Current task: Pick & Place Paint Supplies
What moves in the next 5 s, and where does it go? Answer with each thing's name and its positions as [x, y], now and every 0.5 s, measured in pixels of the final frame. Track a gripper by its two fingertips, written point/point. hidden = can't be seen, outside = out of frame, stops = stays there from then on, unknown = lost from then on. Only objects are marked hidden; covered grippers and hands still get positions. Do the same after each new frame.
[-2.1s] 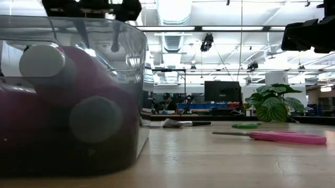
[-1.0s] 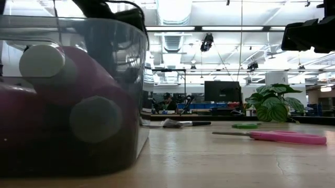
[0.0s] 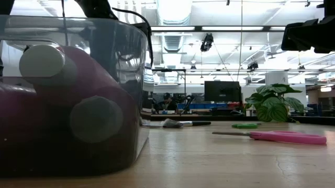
robot's left gripper: [96, 128]/[121, 124] [99, 129]/[112, 128] [108, 128]/[109, 128] [110, 125]/[111, 124] [109, 94]/[109, 94] [97, 48]/[97, 48] outside outside outside outside outside

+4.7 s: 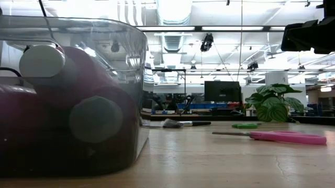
robot's left gripper: outside outside outside outside outside [127, 40]/[133, 36] [130, 59]/[132, 57] [135, 87]/[132, 86] [136, 101]/[134, 101] [134, 123]/[132, 123] [134, 127]/[132, 127]

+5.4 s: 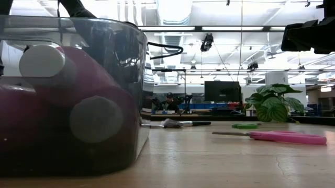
robot's left gripper: [133, 127]/[133, 127] [131, 121]/[131, 121] [121, 93]/[121, 93] [81, 51]/[81, 51] outside outside outside outside outside outside outside

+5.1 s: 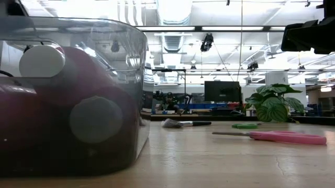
robot's left gripper: [3, 11]/outside [109, 42]/[110, 34] [154, 70]/[161, 60] [179, 99]/[188, 95] [184, 112]/[193, 110] [183, 116]/[192, 115] [178, 120]/[187, 118] [177, 122]/[185, 120] [178, 122]/[178, 122] [174, 122]/[174, 122] [172, 115]/[172, 115]

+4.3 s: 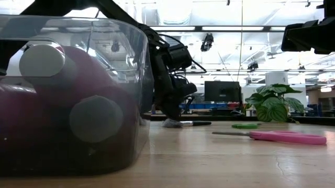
robot's left gripper: [174, 123]/[175, 123] [174, 121]/[174, 121] [166, 95]/[166, 95] [131, 53]/[131, 53] outside outside outside outside outside outside [3, 4]/outside

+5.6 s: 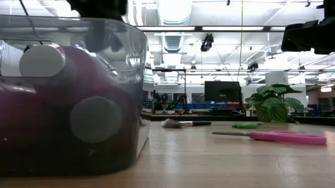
wide paintbrush with black handle: [186, 123] [186, 123] [186, 123] [186, 123] [186, 123] [186, 123] [170, 98] [153, 73] [139, 53] hidden hidden
robot's left gripper: [125, 46]/[128, 30] [174, 74]/[182, 67] [184, 108]/[194, 107] [188, 119]/[198, 118] [188, 123]/[196, 123] [193, 124]/[194, 124] [191, 122]/[193, 122] [173, 88]/[174, 87] [124, 40]/[125, 38] outside outside

